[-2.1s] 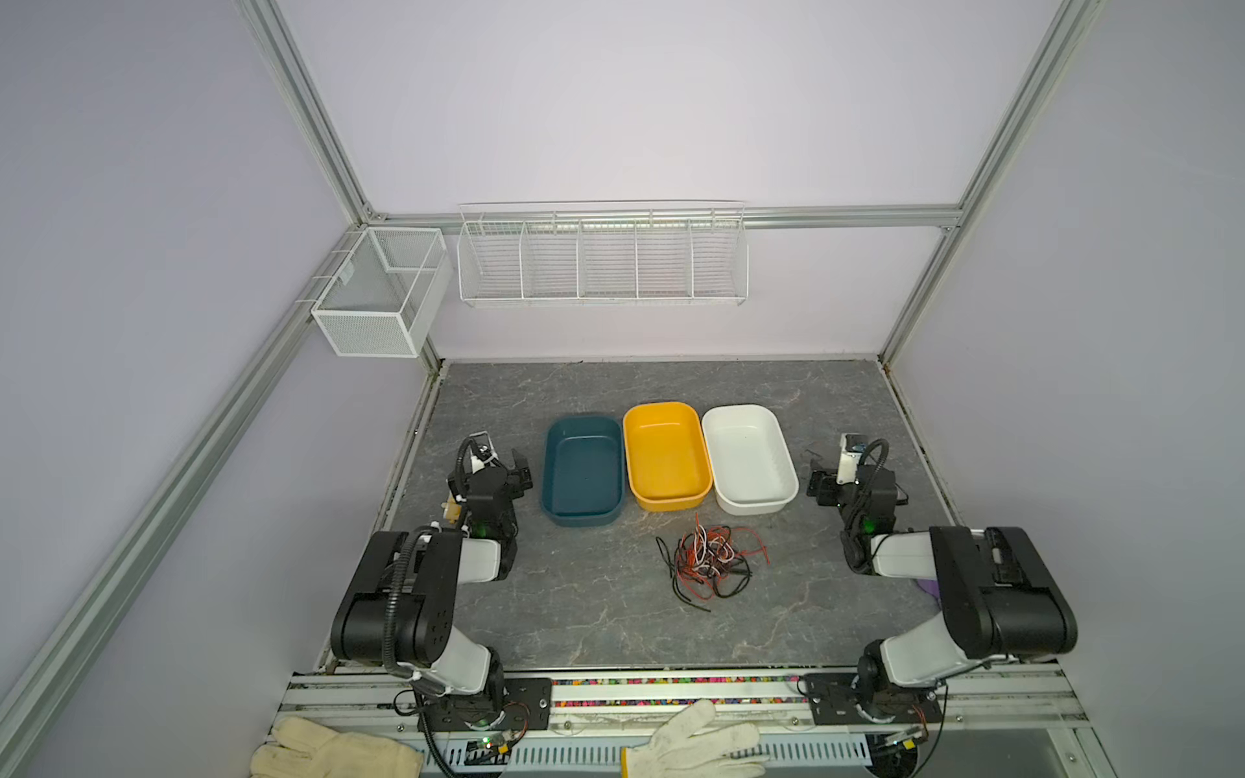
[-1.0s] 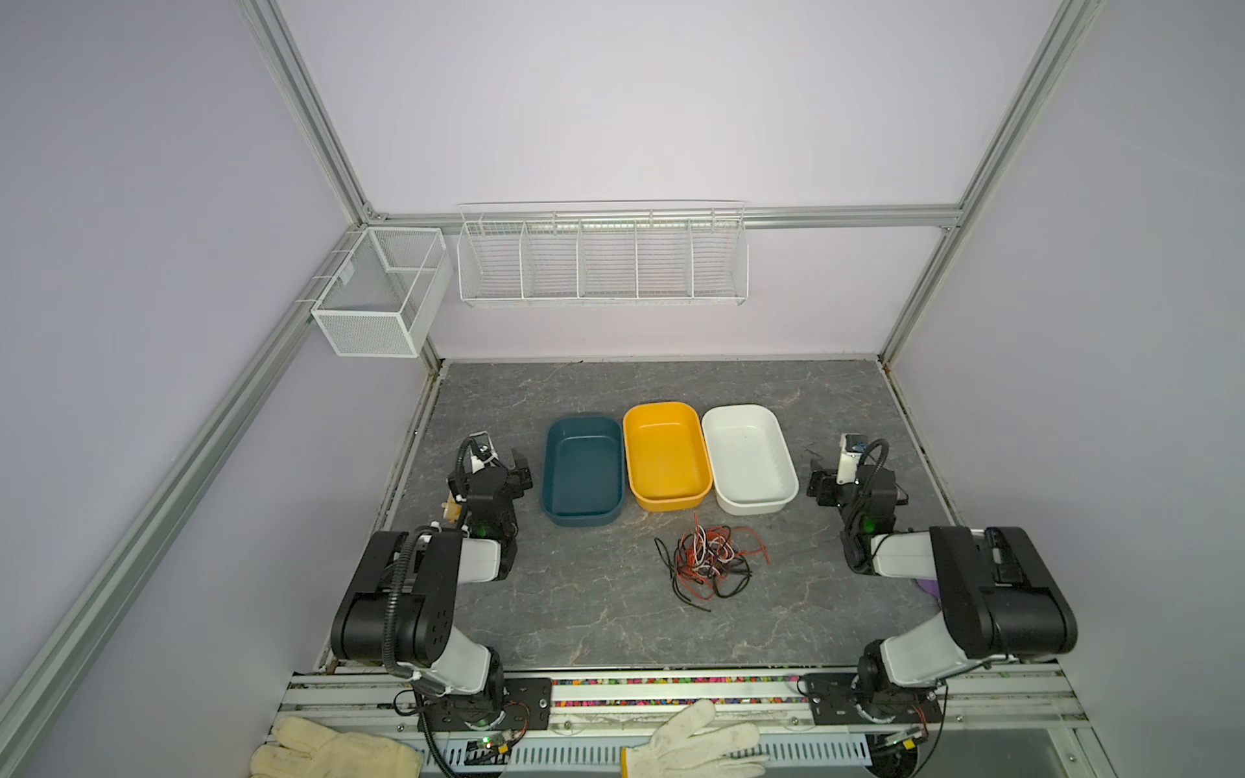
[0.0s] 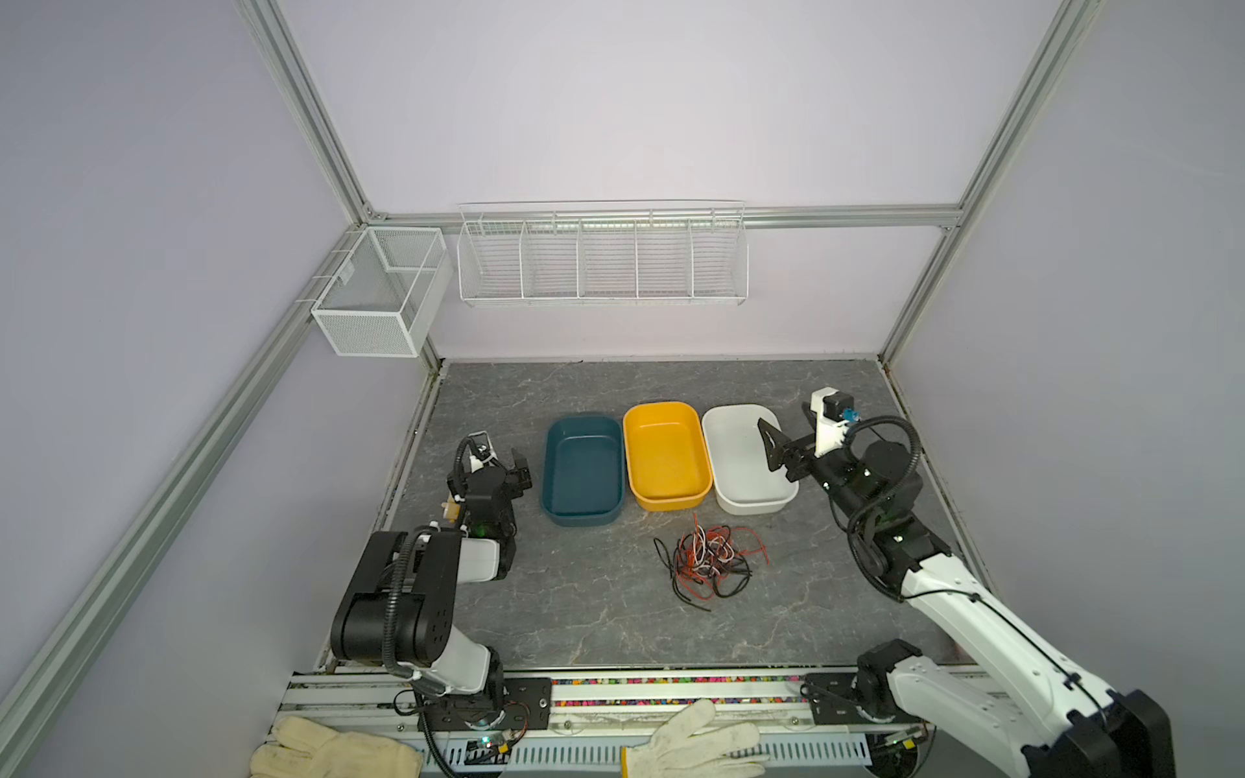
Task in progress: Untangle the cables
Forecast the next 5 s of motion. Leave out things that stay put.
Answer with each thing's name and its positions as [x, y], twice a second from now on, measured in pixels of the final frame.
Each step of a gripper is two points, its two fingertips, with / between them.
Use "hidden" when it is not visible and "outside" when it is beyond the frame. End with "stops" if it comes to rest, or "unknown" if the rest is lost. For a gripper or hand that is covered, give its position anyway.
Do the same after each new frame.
black cable: [712, 562] [712, 562] [712, 562] [712, 562] [712, 562] [712, 562] [712, 562] [712, 562] [714, 558] [717, 550] [723, 539]
robot's left gripper: [463, 465]/[512, 453] [467, 444]/[518, 432] [482, 418]/[532, 403] [545, 464]/[595, 454] [606, 533]/[655, 526] [643, 563]/[691, 557] [651, 571]/[693, 563] [646, 578]/[686, 569] stops
robot's right gripper: [759, 420]/[801, 405] [737, 398]/[771, 393] [750, 414]/[791, 412] [750, 476]/[789, 476] [729, 554]/[768, 548] [721, 557]/[755, 554] [716, 553]/[740, 552] [713, 554]/[727, 553] [717, 556]/[719, 556] [720, 545]/[722, 545] [732, 531]/[734, 530]

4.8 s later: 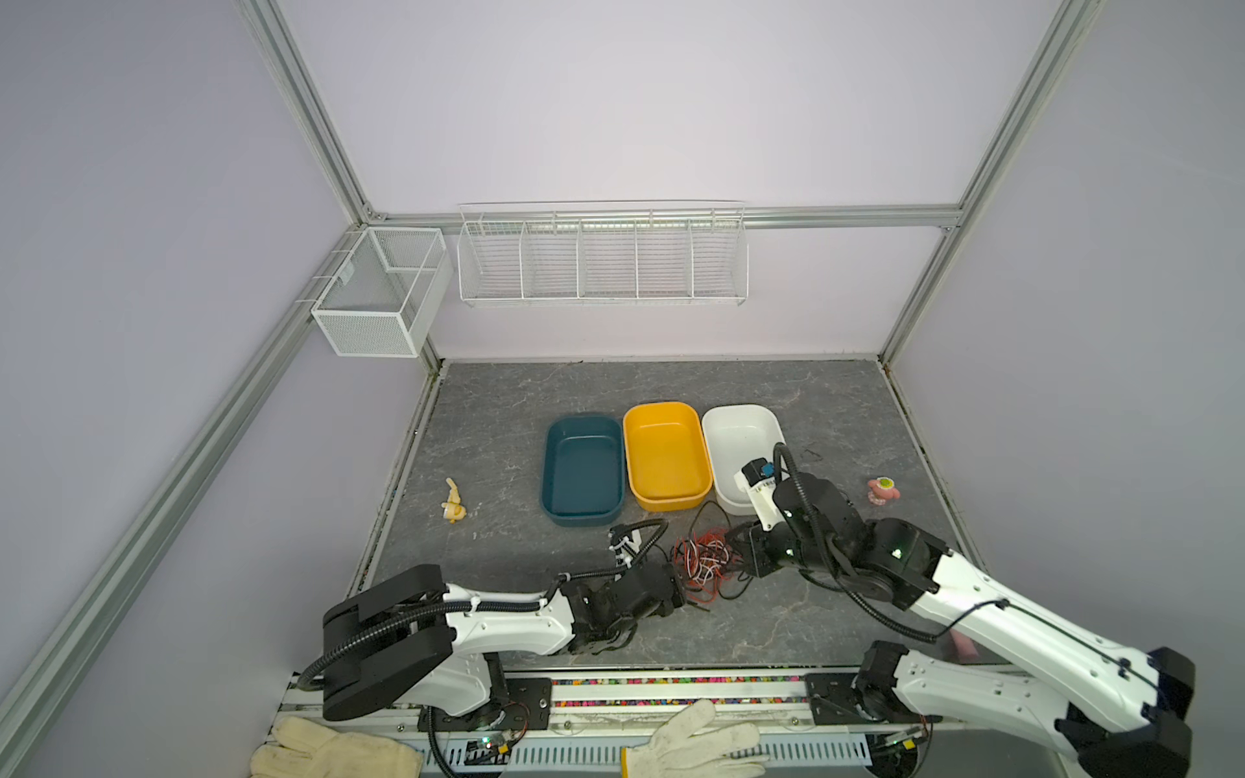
black cable: [720, 545] [730, 527] [741, 510] [744, 483] [747, 457] [735, 461] [735, 440] [752, 429] [758, 442] [754, 455] [739, 467]
robot's left gripper: [643, 584]/[682, 574] [641, 585]/[681, 574] [636, 588]/[675, 576] [633, 587]/[672, 576] [624, 585]/[663, 573] [577, 553]/[623, 542] [528, 490]/[590, 493] [587, 441]/[641, 461] [611, 453]/[658, 482] stops
robot's right gripper: [726, 537]/[728, 536] [744, 517]/[746, 516] [763, 492]/[765, 491] [765, 467]/[767, 466] [766, 449]/[768, 447] [743, 451]/[745, 449] [736, 428]/[739, 427] [761, 408]/[764, 407] [760, 419]/[762, 420] [752, 434]/[754, 435] [747, 438]/[759, 441]

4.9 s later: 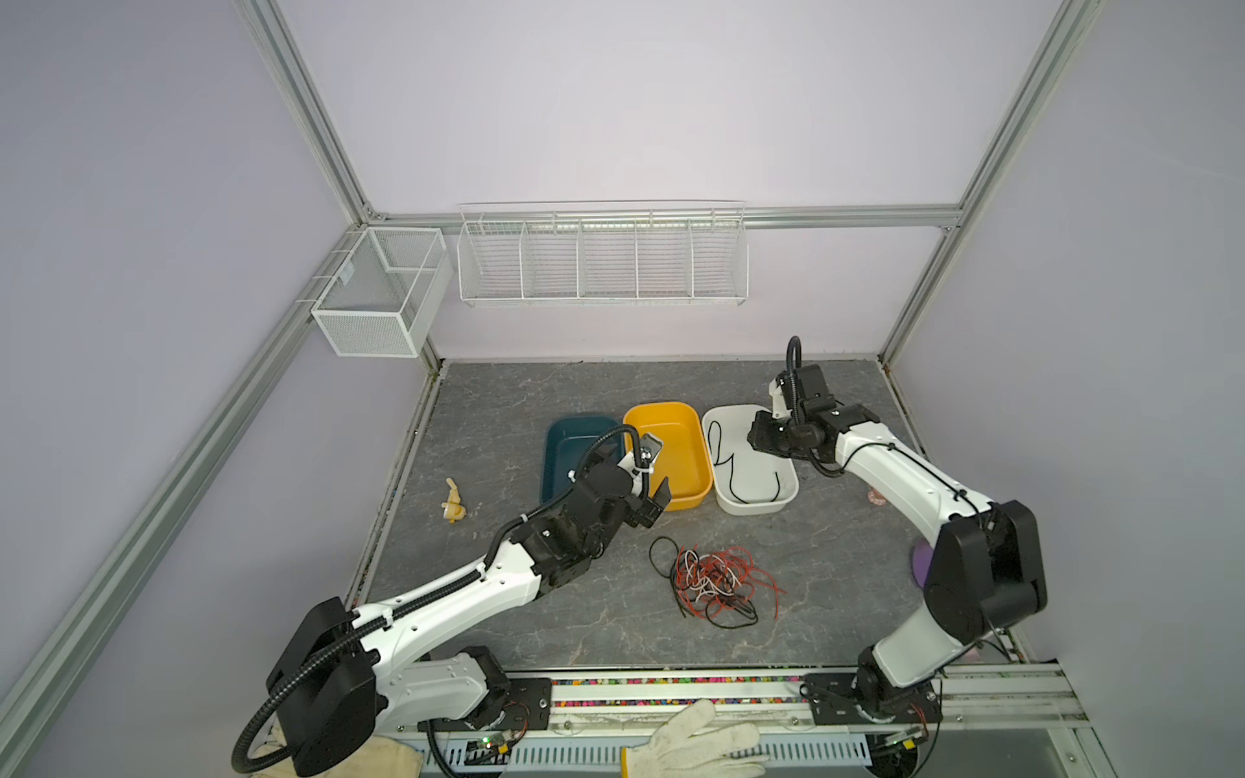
black cable: [714, 591] [714, 591] [714, 591] [714, 591] [714, 591] [714, 591] [714, 591] [715, 589] [720, 580] [723, 561] [722, 542]
robot's left gripper: [617, 447]/[662, 479] [620, 446]/[666, 478] [624, 440]/[672, 470] [623, 442]/[671, 473] [657, 495]/[682, 547] [646, 520]/[666, 576] stops
robot's right gripper: [748, 437]/[759, 440] [743, 458]/[773, 464] [728, 506]/[762, 504] [736, 549]/[769, 544] [741, 582]/[766, 574] [739, 602]/[759, 592] [733, 605]/[749, 597] [738, 592]/[741, 591] [740, 562]/[743, 561] [746, 518]/[748, 517] [739, 486]/[742, 485]

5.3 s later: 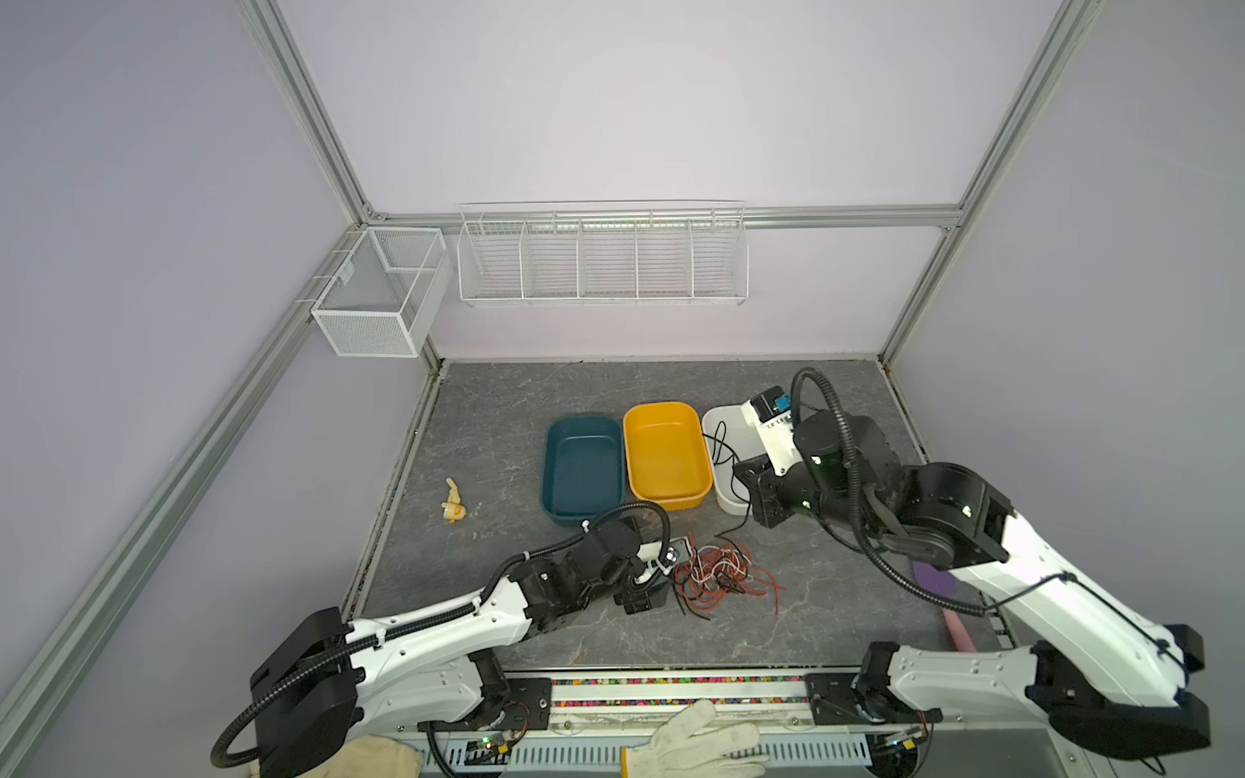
black cable: [724, 525] [728, 498] [739, 478] [739, 414] [755, 428] [766, 412] [768, 403] [754, 413] [741, 438] [735, 453] [739, 461]
robot's right gripper: [735, 469]/[737, 468] [734, 439]/[736, 437] [744, 407]/[747, 405] [764, 358]/[767, 357] [785, 339]/[788, 338] [798, 326]/[801, 325] [801, 323]/[804, 324] [782, 356]/[784, 356] [764, 408]/[767, 409] [754, 443]/[755, 444] [765, 451]/[767, 451]

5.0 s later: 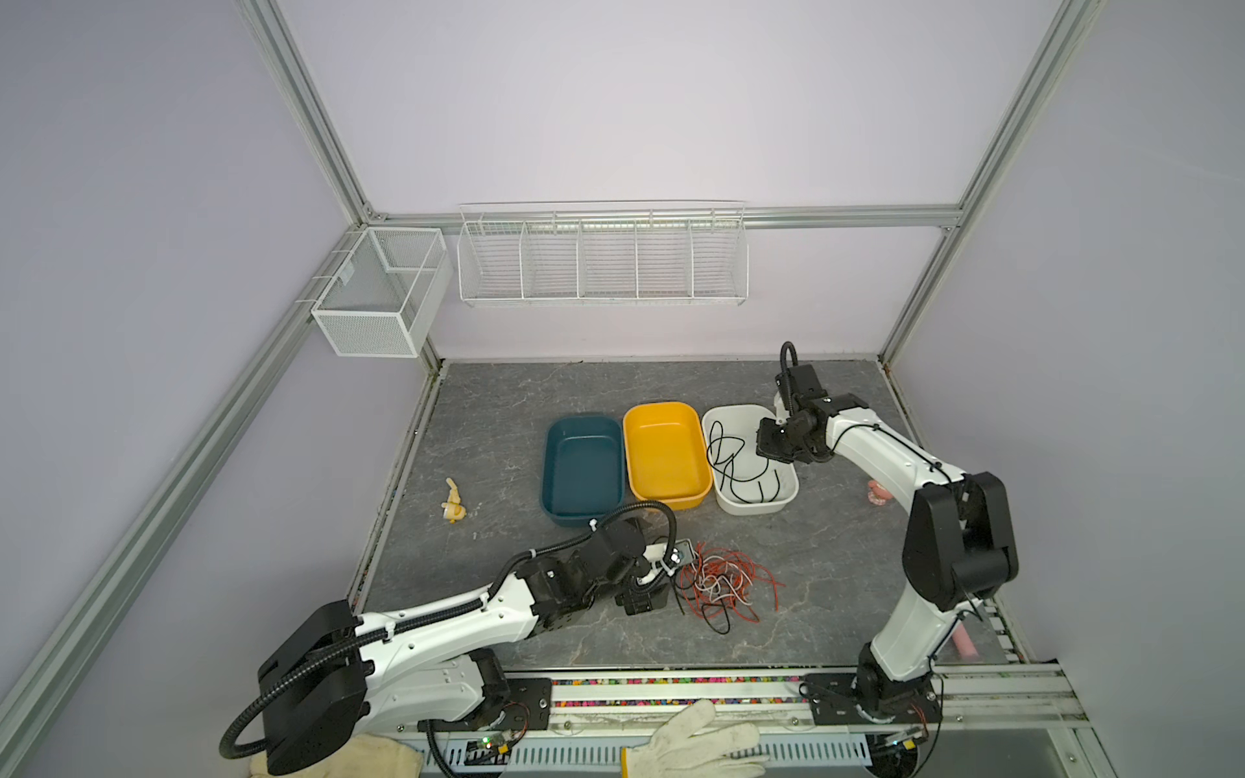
black cable: [700, 591] [700, 591] [700, 591] [700, 591] [700, 591] [704, 593] [706, 595] [706, 595] [706, 597] [692, 592] [669, 593]
red cable: [728, 582] [728, 582] [728, 582] [728, 582] [728, 582] [729, 582] [731, 582] [731, 582] [730, 583] [716, 577] [689, 570]
white cable: [716, 578] [716, 578] [716, 578] [716, 578] [716, 578] [716, 580] [718, 581] [718, 582] [716, 583] [703, 579] [678, 575]
robot's left gripper: [650, 527]/[666, 582] [650, 527]/[666, 583] [651, 528]/[666, 583] [650, 529]/[666, 584] [656, 514]/[676, 569] [672, 551]/[703, 602] [677, 574]/[711, 612] [688, 570]/[708, 590] [688, 569]/[696, 576] [677, 564]/[679, 566] [651, 558]/[652, 559]
robot's right gripper: [765, 451]/[767, 451] [770, 451]/[772, 451] [757, 461]/[760, 462] [751, 467]/[763, 468] [750, 448]/[786, 450] [750, 510]/[793, 506] [749, 524]/[790, 519] [748, 528]/[788, 523] [757, 535]/[798, 531] [751, 536]/[790, 531] [715, 559]/[747, 550]

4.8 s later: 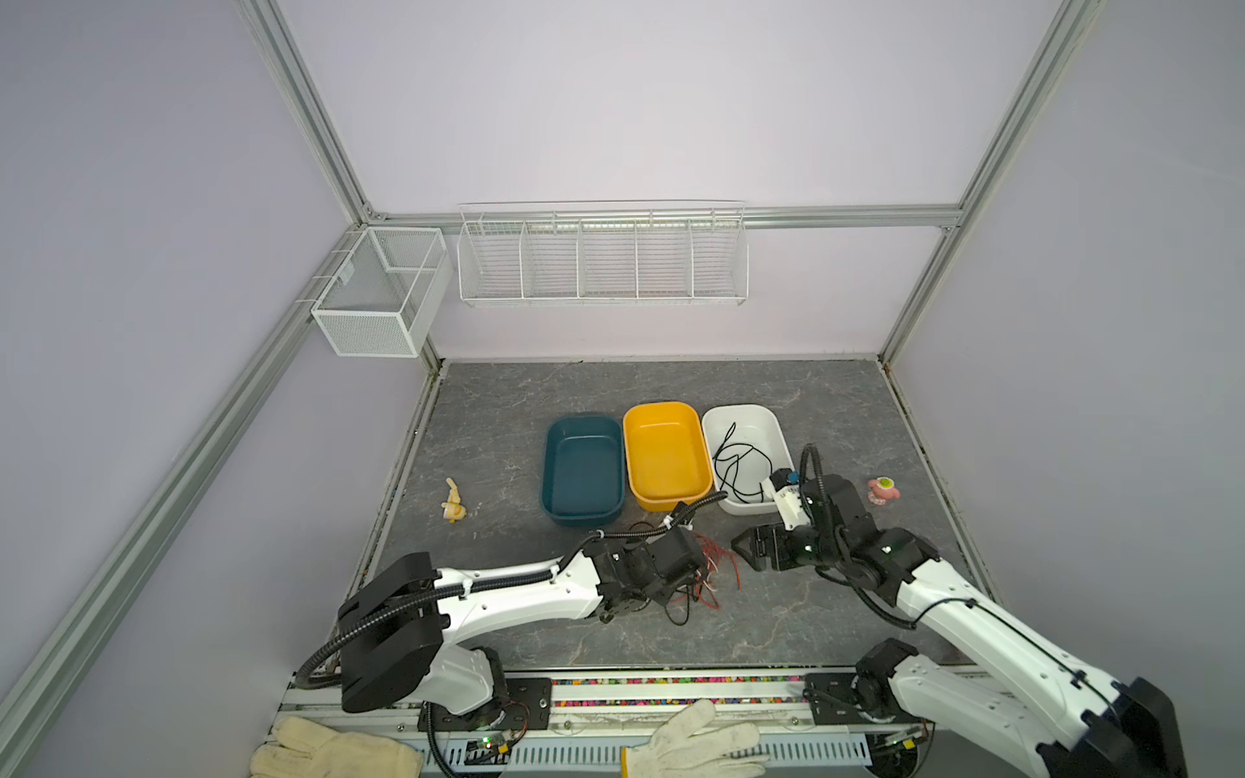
red cable: [696, 570] [679, 570] stops
white cable: [683, 574] [671, 576] [673, 582] [669, 583] [666, 583] [665, 583] [668, 579] [676, 574] [683, 569] [691, 564] [705, 555]
robot's left gripper: [658, 556]/[660, 557] [648, 557]/[649, 558] [646, 562]/[648, 563] [637, 568]/[646, 571] [625, 573]/[643, 580] [618, 576]/[637, 583] [616, 578]/[636, 586] [616, 578]/[632, 584] [616, 577]/[631, 582] [621, 577]/[641, 584] [624, 578]/[643, 585]
robot's right gripper: [732, 545]/[766, 539] [707, 570]/[737, 558] [687, 571]/[703, 561] [694, 563]/[696, 562] [684, 569]/[695, 562] [693, 565]/[698, 562] [695, 568]/[697, 567] [704, 565]/[706, 563] [726, 549]/[727, 548] [735, 544]/[736, 543] [742, 542]/[744, 541]

